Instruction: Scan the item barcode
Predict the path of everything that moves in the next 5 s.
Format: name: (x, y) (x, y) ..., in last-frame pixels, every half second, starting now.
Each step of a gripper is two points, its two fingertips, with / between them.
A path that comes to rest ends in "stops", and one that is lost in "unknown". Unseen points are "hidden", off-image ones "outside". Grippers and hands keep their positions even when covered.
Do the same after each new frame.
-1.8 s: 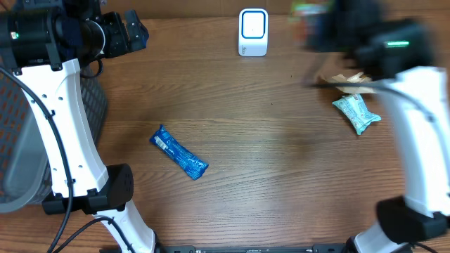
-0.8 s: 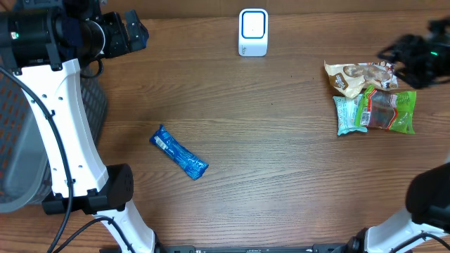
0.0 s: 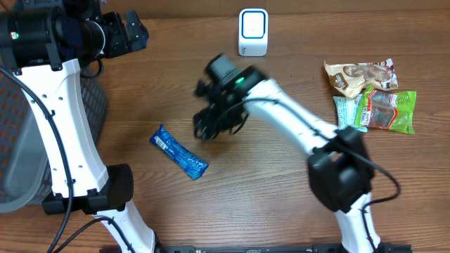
blue snack bar wrapper: (179, 153) (179, 153) (194, 147) (218, 137) (240, 129) (244, 129) (263, 75) (267, 58) (266, 58) (276, 24) (273, 13)
right gripper: (205, 138)/(195, 134) (184, 159)/(174, 146) (202, 155)/(193, 143) (228, 146)/(222, 135) (249, 141)/(246, 132) (252, 146)/(250, 137) (265, 102)/(268, 93) (271, 92)/(274, 84) (274, 94)/(276, 84) (275, 39)/(281, 35) (272, 17)/(280, 16)

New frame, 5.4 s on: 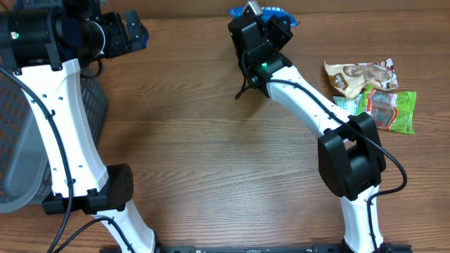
blue snack bar wrapper: (264, 15) (276, 5) (271, 10) (265, 19) (237, 46) (298, 33) (378, 65) (403, 103) (407, 108) stops
right gripper: (267, 17)/(277, 18) (279, 8)/(289, 9) (277, 14)/(287, 17) (271, 22)/(280, 25) (242, 46)/(252, 45) (302, 39)/(310, 38) (373, 75)/(378, 70) (390, 90)/(391, 80) (398, 108)/(396, 79) (412, 148)/(416, 97) (387, 125)/(418, 109)

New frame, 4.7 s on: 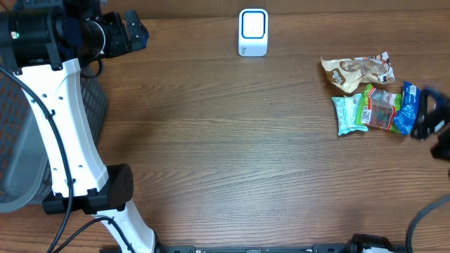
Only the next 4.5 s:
left gripper: (132, 14)/(146, 34) (132, 14)/(146, 34) (132, 14)/(146, 34) (132, 14)/(146, 34) (100, 18)/(141, 27) (86, 59)/(147, 60) (116, 133)/(165, 134) (123, 142)/(169, 145) stops
right gripper: (415, 136)/(425, 89) (368, 118)/(413, 122) (345, 138)/(384, 140) stops

